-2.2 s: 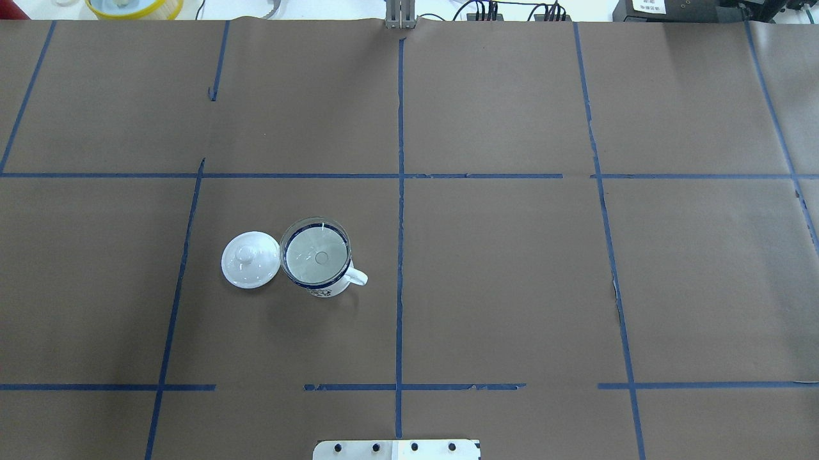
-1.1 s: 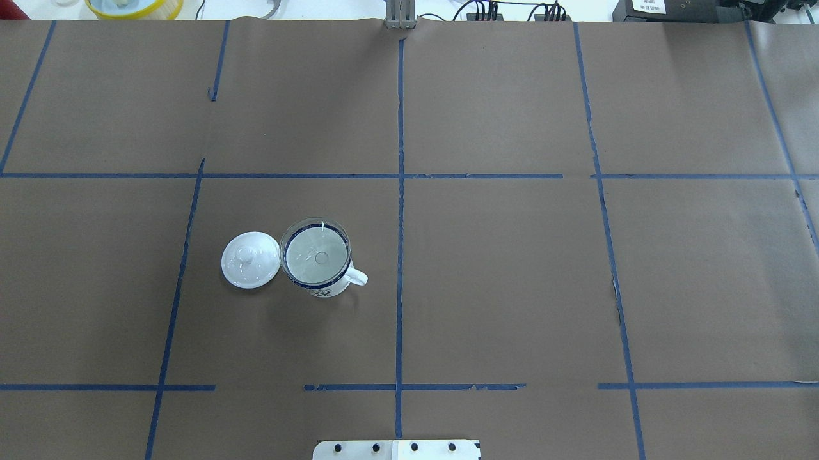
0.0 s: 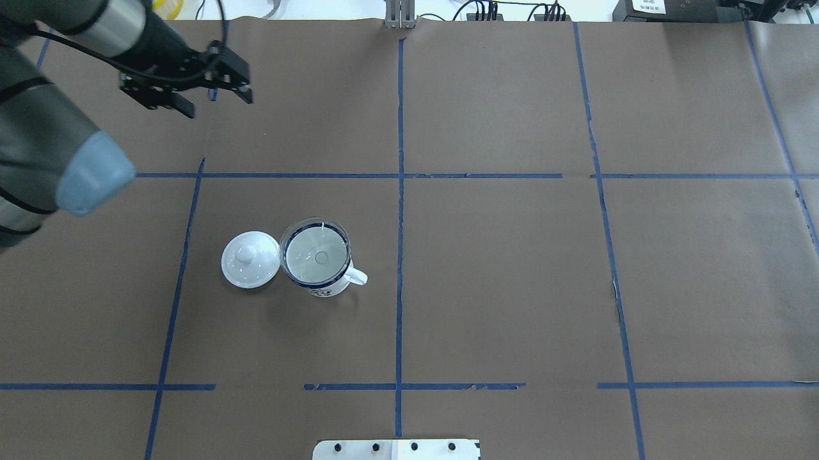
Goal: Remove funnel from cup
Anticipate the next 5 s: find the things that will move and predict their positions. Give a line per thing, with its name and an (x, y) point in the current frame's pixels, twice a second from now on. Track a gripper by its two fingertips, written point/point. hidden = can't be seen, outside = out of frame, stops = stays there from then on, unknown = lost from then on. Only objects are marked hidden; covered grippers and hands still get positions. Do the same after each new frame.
clear funnel: (316, 253) (316, 253) (316, 253) (316, 253) (315, 251) (298, 227) (277, 180) (281, 117) (273, 93) (260, 98) (256, 100)
robot's left gripper: (223, 128)/(277, 114) (303, 194)/(357, 178) (319, 236)/(372, 224) (325, 242)/(371, 232) (346, 239)/(351, 239) (340, 223)/(342, 223) (311, 159)/(314, 158) (299, 77)/(300, 75) (280, 62)/(281, 60) (264, 71)/(265, 70) (260, 74)/(261, 73)

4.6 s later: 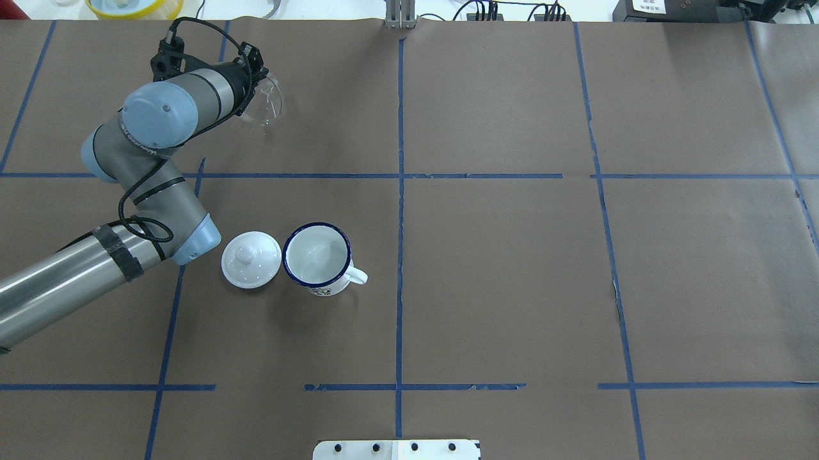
robot's left gripper: (263, 72)/(264, 70) (260, 75)/(260, 73) (258, 80)/(260, 74) (250, 84)/(266, 53) (206, 110)/(243, 91) (177, 152)/(223, 143) (177, 187)/(231, 175) (211, 224)/(260, 209) (215, 230)/(264, 218) (222, 249)/(271, 238) (226, 252)/(268, 243)

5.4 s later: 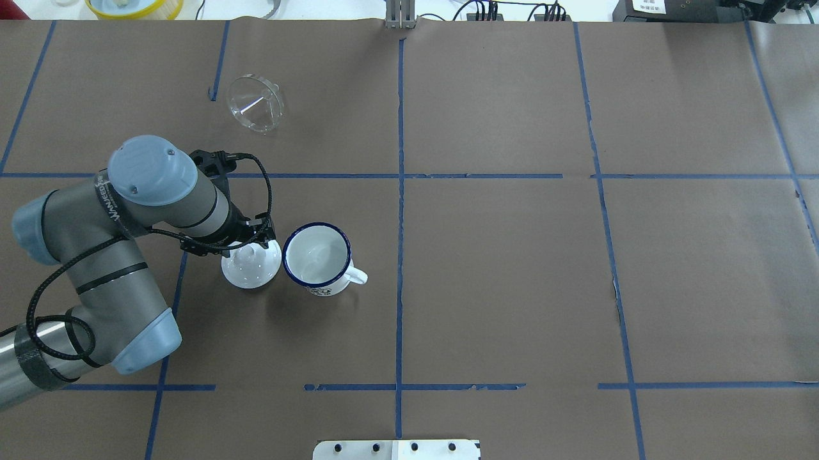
white lid with knob: (251, 259) (251, 259) (249, 260) (248, 261) (247, 258) (251, 240) (281, 240) (310, 250) stops
robot's left gripper: (229, 252)/(265, 245) (228, 253)/(264, 245) (230, 254)/(254, 249) (234, 254)/(252, 250) (234, 250)/(252, 246) (209, 225)/(231, 221) (266, 224)/(288, 218) (299, 241)/(320, 234) stops

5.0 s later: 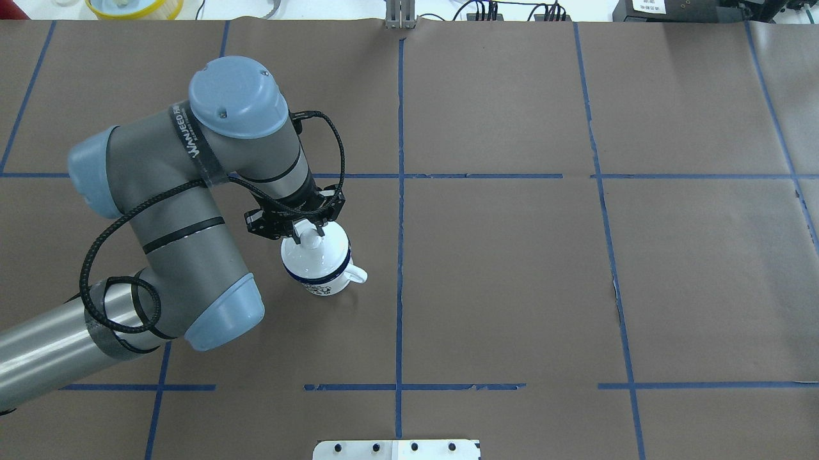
robot's left gripper: (299, 239)/(319, 232) (298, 238)/(318, 232) (296, 239)/(316, 233) (294, 240)/(314, 233) (270, 238)/(323, 224) (146, 148)/(207, 147) outside outside outside outside outside

